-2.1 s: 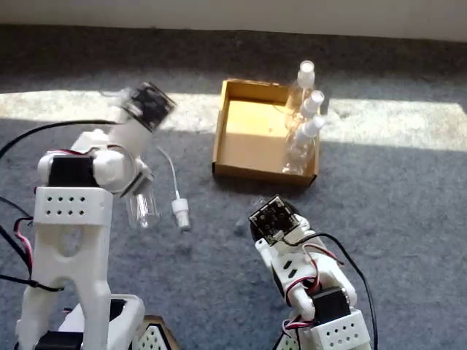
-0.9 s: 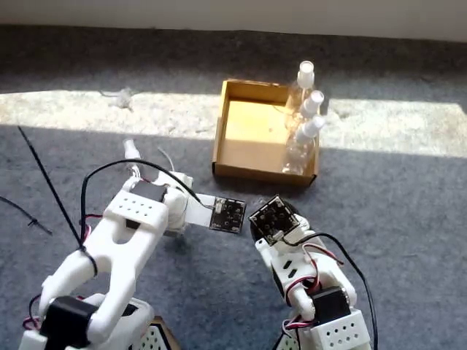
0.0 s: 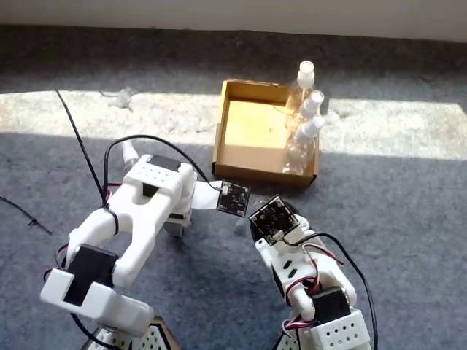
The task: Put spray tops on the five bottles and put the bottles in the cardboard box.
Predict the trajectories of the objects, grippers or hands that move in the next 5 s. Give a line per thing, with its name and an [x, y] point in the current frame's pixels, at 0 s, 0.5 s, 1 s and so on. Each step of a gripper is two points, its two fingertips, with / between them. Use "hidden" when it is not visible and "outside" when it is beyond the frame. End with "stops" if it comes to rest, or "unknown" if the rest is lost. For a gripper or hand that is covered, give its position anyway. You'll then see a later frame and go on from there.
white spray top with dip tube: hidden hidden hidden hidden [187, 133] [199, 142] [205, 145] [204, 143] [205, 141] [211, 142] [221, 145]
clear plastic bottle: [269, 217] [269, 217] [269, 217] [264, 208] [256, 195] stops
clear bottle with white spray top: [138, 188] [129, 189] [125, 190] [125, 190] hidden [125, 190] [125, 190] hidden hidden hidden hidden
left gripper: [176, 210]/[179, 236] [168, 196]/[171, 210] [149, 146]/[159, 154] [150, 109]/[172, 113] [172, 110]/[196, 117] [188, 120]/[212, 129] [195, 123]/[218, 133] [194, 119]/[217, 129] [194, 116]/[217, 127] [200, 117]/[224, 128] [214, 119]/[236, 131]
right gripper: [252, 217]/[277, 198] [252, 217]/[277, 198] [252, 217]/[277, 198] [245, 205]/[270, 187] [234, 186]/[261, 169] stops

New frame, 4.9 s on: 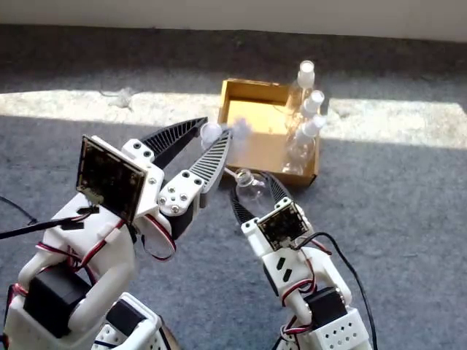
white spray top with dip tube: [216, 144] [243, 148] [248, 154] [248, 155] [249, 155] [250, 155] [248, 155] [249, 155] [251, 155] [251, 159] [256, 167]
clear plastic bottle: [257, 195] [253, 195] [260, 191] stops
left gripper: [207, 118]/[230, 130] [240, 124]/[261, 134] [242, 133]/[262, 142] [232, 134]/[258, 144] [221, 133]/[254, 146] [209, 133]/[251, 147] [186, 106]/[233, 120] [182, 107]/[227, 118] [189, 111]/[235, 126] [190, 99]/[233, 118] [213, 121]/[253, 145]
right gripper: [234, 186]/[261, 172] [228, 190]/[259, 172] [235, 185]/[267, 167] [238, 182]/[269, 164] [239, 180]/[270, 162] [239, 177]/[270, 160] [238, 175]/[267, 159] stops

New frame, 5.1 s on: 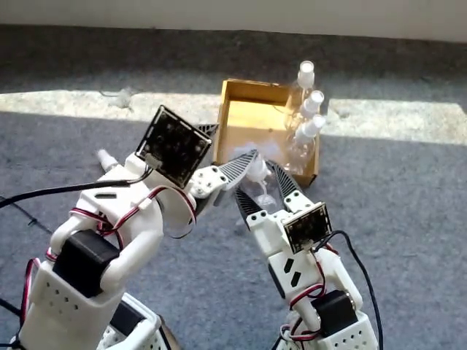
white spray top with dip tube: [257, 169] [255, 167] [270, 145] [262, 112] [254, 79] [246, 55] [235, 61] [231, 62] [231, 60] [232, 59] [234, 59]
clear plastic bottle: [261, 190] [260, 190] [274, 167] [263, 137] [252, 108] [242, 85] [235, 92] stops
left gripper: [218, 125]/[258, 151] [202, 103]/[243, 126] [144, 135]/[188, 144] [144, 146]/[187, 154] [143, 156]/[186, 164] [143, 165]/[185, 171] [143, 165]/[185, 171] [143, 165]/[185, 171] [147, 166]/[189, 174] stops
right gripper: [236, 176]/[266, 160] [234, 174]/[265, 159] [248, 151]/[282, 139] [241, 122]/[274, 113] [233, 93]/[266, 87] [226, 71]/[258, 68] [219, 78]/[251, 72] [216, 78]/[248, 73] [216, 77]/[248, 71] [217, 76]/[249, 71] [219, 75]/[252, 71]

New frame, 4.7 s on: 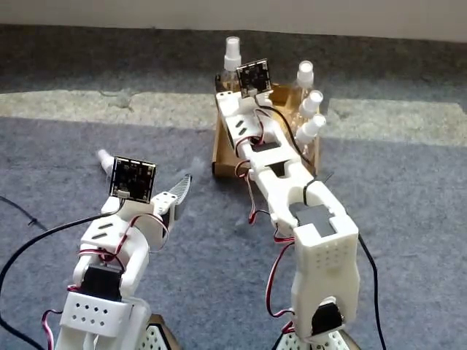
white spray top with dip tube: [233, 59] [235, 58] [236, 58] [237, 61] [244, 66] hidden hidden [250, 77] stops
clear plastic bottle: [233, 90] [235, 89] [236, 89] [237, 92] [240, 97] hidden hidden hidden hidden hidden [246, 105]
left gripper: [149, 166]/[191, 175] [149, 166]/[192, 175] [149, 166]/[192, 175] [149, 166]/[192, 175] [149, 166]/[192, 175] [149, 166]/[192, 174] [108, 161]/[152, 164] [39, 153]/[84, 148] outside outside outside
right gripper: [217, 75]/[250, 71] [220, 74]/[254, 71] [220, 74]/[256, 71] [221, 74]/[259, 71] [222, 73]/[263, 71] [222, 64]/[263, 61] [213, 80]/[252, 72] [196, 114]/[234, 97] [165, 135]/[201, 118] [130, 153]/[163, 138] [95, 171]/[125, 157]

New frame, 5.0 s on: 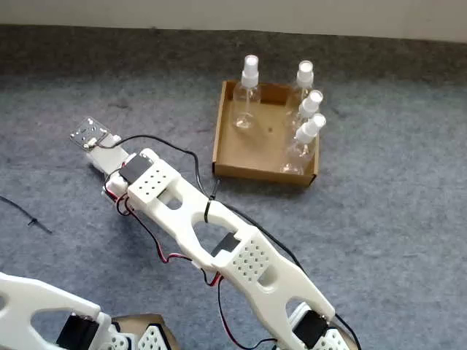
clear bottle with white spray top: hidden hidden [124, 109] [193, 127] [194, 155] [196, 183] [195, 194] [197, 192] [199, 190] [217, 169] [197, 183]
left gripper: outside outside outside outside outside [115, 157]/[161, 164] [76, 150]/[126, 151] [72, 147]/[135, 144] [115, 149]/[182, 154] [76, 148]/[149, 145] [48, 166]/[121, 155]
right gripper: [95, 171]/[125, 157] [105, 150]/[133, 133] [119, 132]/[145, 112] [187, 160]/[216, 137] [187, 180]/[216, 157] [188, 201]/[216, 177] [187, 210]/[214, 185] [187, 208]/[214, 185] [187, 206]/[215, 185] [200, 186]/[229, 169] [186, 204]/[214, 185]

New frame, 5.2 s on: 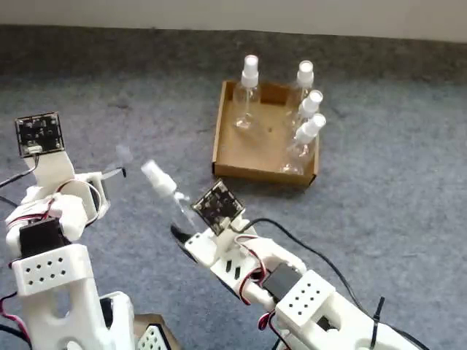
clear bottle with white spray top: [177, 203] [180, 206] [180, 205] [187, 208] [191, 219] [187, 220] [197, 204] [209, 184] [220, 164] [221, 172] [230, 133]
left gripper: [55, 179]/[124, 170] [87, 188]/[154, 191] [100, 193]/[166, 200] [106, 194]/[171, 204] [107, 189]/[172, 198] [102, 182]/[169, 190] [111, 180]/[176, 191] [135, 182]/[196, 200] [159, 184]/[215, 209] [160, 185]/[215, 213] [164, 193]/[216, 222]
right gripper: [171, 225]/[198, 204] [175, 228]/[200, 207] [174, 225]/[200, 207] [174, 223]/[202, 206] [172, 227]/[204, 207] [170, 226]/[204, 205] [180, 208]/[212, 192] [190, 187]/[223, 172] [200, 166]/[235, 152] [202, 177]/[236, 158] [214, 138]/[245, 124]

